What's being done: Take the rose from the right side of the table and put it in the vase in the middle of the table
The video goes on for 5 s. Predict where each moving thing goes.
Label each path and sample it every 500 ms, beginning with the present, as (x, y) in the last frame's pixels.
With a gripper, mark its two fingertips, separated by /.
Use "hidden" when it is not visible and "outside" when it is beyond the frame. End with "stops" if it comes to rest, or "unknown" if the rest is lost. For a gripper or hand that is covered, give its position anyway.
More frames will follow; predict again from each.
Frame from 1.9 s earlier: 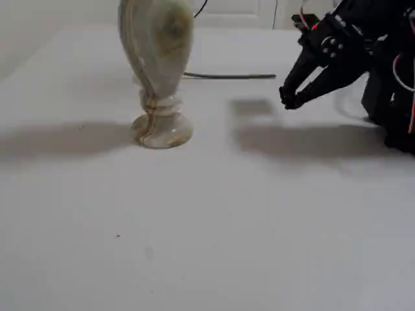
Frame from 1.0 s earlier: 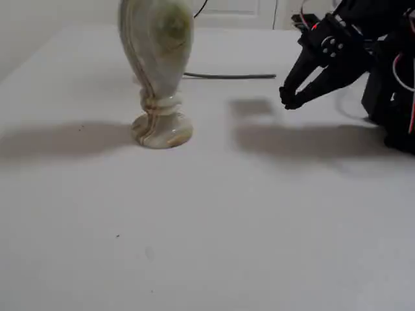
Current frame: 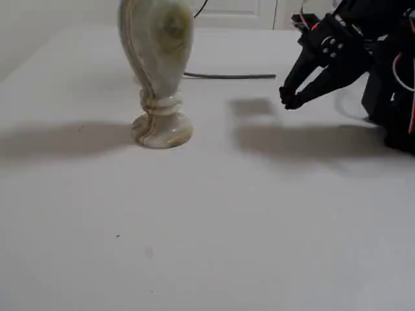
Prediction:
black robot gripper: (284, 102)/(288, 108) (255, 80)/(258, 85) (226, 57)/(229, 63) (197, 34)/(199, 41) (189, 60)/(195, 72) (175, 76)/(182, 89) (178, 84)/(183, 90) (178, 84)/(182, 89) outside outside outside

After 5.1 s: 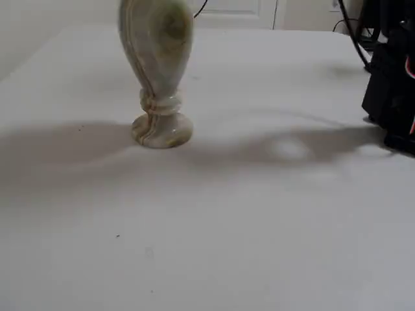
black robot gripper: outside outside outside outside outside outside outside outside outside (289, 64)/(292, 71) (283, 97)/(287, 103)

